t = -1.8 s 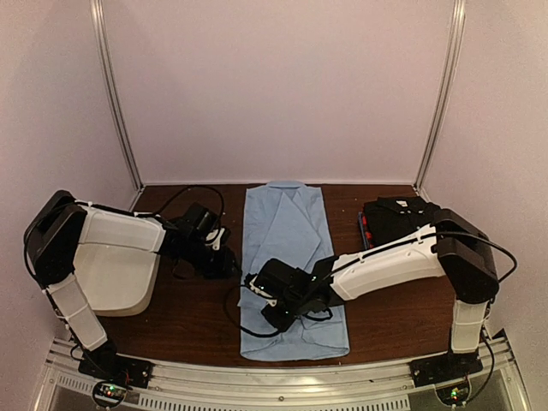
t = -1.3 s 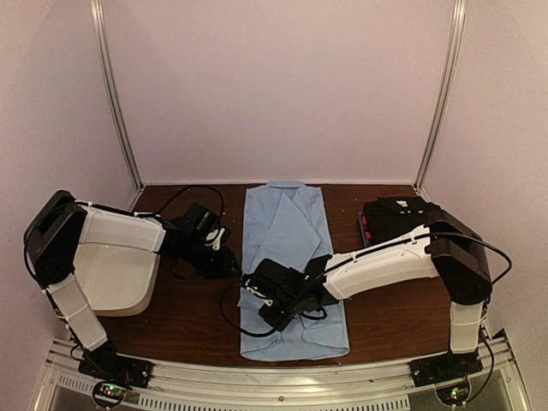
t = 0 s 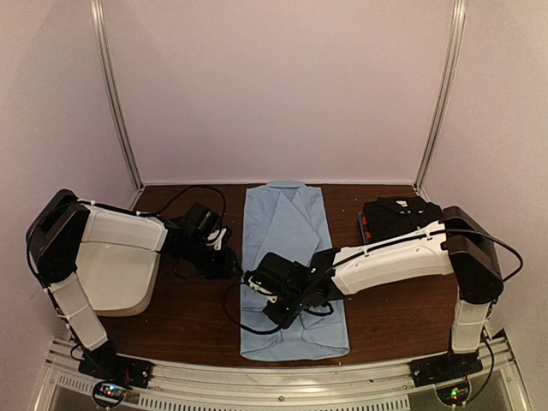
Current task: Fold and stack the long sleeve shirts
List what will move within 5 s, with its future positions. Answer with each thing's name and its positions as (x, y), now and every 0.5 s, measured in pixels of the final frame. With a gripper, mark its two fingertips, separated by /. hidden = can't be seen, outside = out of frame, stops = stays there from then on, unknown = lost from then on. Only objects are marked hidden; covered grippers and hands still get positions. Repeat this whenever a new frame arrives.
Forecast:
robot's left gripper: (231, 276)/(242, 274) (231, 277)/(243, 274) (235, 268)/(246, 266) (251, 250)/(260, 247) (255, 243)/(266, 240) (274, 216)/(284, 213) (276, 207)/(284, 203) (279, 206)/(287, 203) (272, 171)/(280, 167) (295, 199)/(301, 196) (288, 202)/(292, 200)
robot's right gripper: (275, 310)/(275, 310) (278, 319)/(280, 316) (282, 244)/(290, 241) (278, 217)/(282, 217) (301, 194)/(308, 196) (297, 208)/(301, 209) (293, 219)/(296, 220) (300, 222)/(303, 223) stops

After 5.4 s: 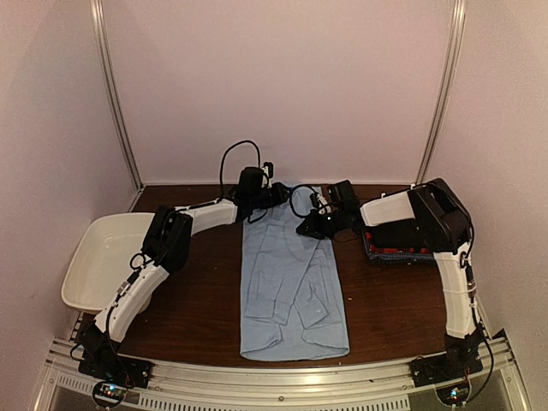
light blue long sleeve shirt: (290, 274) (290, 274) (290, 274) (290, 274) (290, 274) (290, 274) (290, 273) (288, 269) (285, 262) stops
robot's left gripper: (287, 194)/(292, 192) (286, 198)/(290, 197) (281, 192)/(287, 190) (263, 167)/(271, 163) (236, 238)/(246, 234) (236, 259)/(246, 255) (242, 259)/(246, 258) (246, 251)/(246, 251) (237, 246)/(245, 244) (221, 270)/(230, 267) (229, 297)/(238, 295)
robot's right gripper: (298, 230)/(301, 231) (303, 233)/(306, 234) (303, 232)/(306, 234) (310, 217)/(315, 219) (325, 240)/(332, 242) (331, 258)/(339, 259) (330, 260)/(337, 261) (326, 252)/(328, 252) (324, 251)/(333, 252) (330, 281)/(340, 282) (330, 301)/(339, 301)

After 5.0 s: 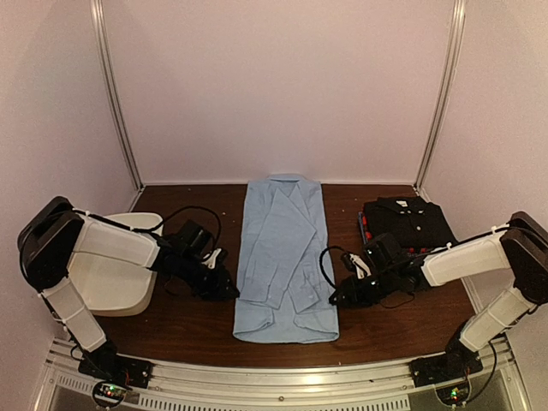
light blue long sleeve shirt: (285, 262) (285, 262) (285, 262) (284, 267) (281, 271) (277, 259) (277, 239) (278, 231) stops
robot's left gripper: (230, 298)/(239, 295) (233, 300)/(242, 297) (240, 303)/(244, 301) (242, 308)/(243, 308) (239, 309)/(239, 309) (243, 278)/(244, 277) (245, 260)/(245, 259) (246, 251)/(246, 250) (240, 254)/(245, 239) (237, 241)/(244, 225) (223, 219)/(234, 207)
robot's right gripper: (330, 301)/(339, 302) (327, 307)/(334, 308) (326, 306)/(331, 308) (329, 311)/(329, 311) (327, 302)/(327, 302) (312, 265)/(312, 265) (314, 242)/(314, 242) (317, 232)/(317, 232) (315, 224)/(322, 230) (319, 215)/(331, 223) (323, 215)/(333, 218)

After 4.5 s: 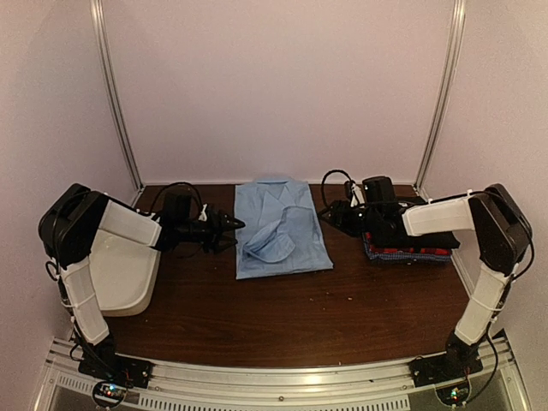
robot's left gripper: (236, 241)/(244, 225) (222, 218)/(233, 206) (206, 243)/(216, 237) (211, 245)/(221, 241) (227, 244)/(240, 239) (233, 236)/(246, 230) (237, 242)/(248, 236) (238, 246)/(245, 243) (241, 240)/(242, 240) (229, 248)/(238, 244) (237, 275)/(244, 273)
robot's right gripper: (319, 215)/(332, 222) (321, 218)/(331, 221) (283, 265)/(290, 263) (257, 224)/(265, 224) (265, 215)/(277, 215) (300, 217)/(312, 218) (304, 251)/(313, 250) (307, 255)/(316, 254) (308, 259)/(317, 258) (308, 261)/(317, 260) (307, 267)/(316, 266)

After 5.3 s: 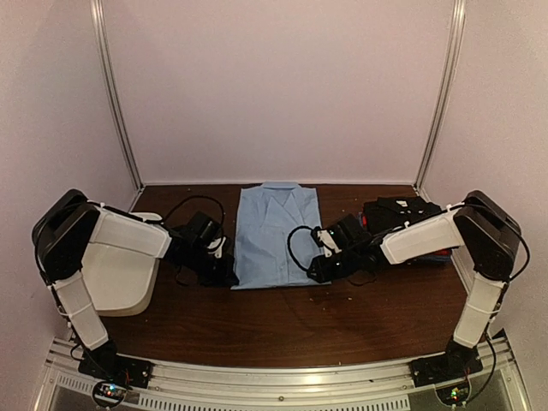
light blue long sleeve shirt: (279, 237) (278, 253) (278, 253) (278, 253) (278, 253) (278, 253) (278, 253) (278, 253) (278, 254) (279, 266) (279, 270)
robot's left gripper: (237, 283)/(238, 283) (224, 301)/(233, 300) (217, 253)/(228, 249) (228, 254)/(238, 250) (237, 250)/(238, 249) (244, 248)/(244, 248) (233, 257)/(242, 254) (233, 256)/(243, 253) (242, 251)/(242, 250) (249, 301)/(249, 301) (239, 325)/(239, 325)
robot's right gripper: (308, 275)/(317, 273) (315, 294)/(328, 291) (312, 247)/(326, 246) (306, 250)/(318, 250) (306, 246)/(312, 246) (311, 245)/(311, 245) (309, 251)/(309, 251) (309, 251)/(309, 251) (308, 250)/(308, 250) (315, 304)/(315, 304) (323, 325)/(323, 325)

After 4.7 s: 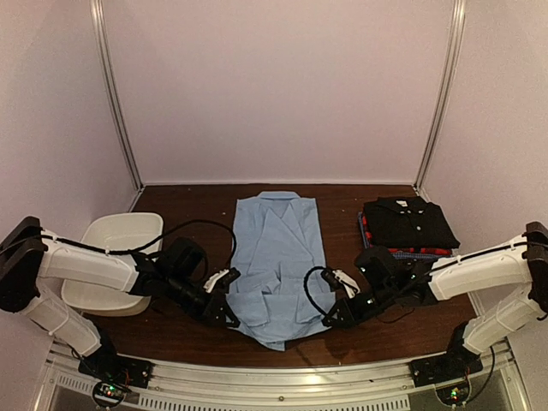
light blue long sleeve shirt: (279, 271) (279, 270) (281, 278) (283, 286) stops
robot's left gripper: (238, 324)/(238, 324) (242, 320)/(242, 320) (240, 350)/(240, 350) (238, 352)/(239, 352) (241, 351)/(241, 351) (242, 351)/(242, 351) stops
robot's right gripper: (323, 323)/(323, 323) (321, 319)/(321, 319) (300, 288)/(310, 283) (264, 278)/(276, 276) (264, 279)/(277, 277) (262, 275)/(265, 274) (260, 272)/(267, 271) (262, 277)/(271, 276) (260, 284)/(269, 283) (254, 279)/(261, 279) (255, 277)/(257, 277)

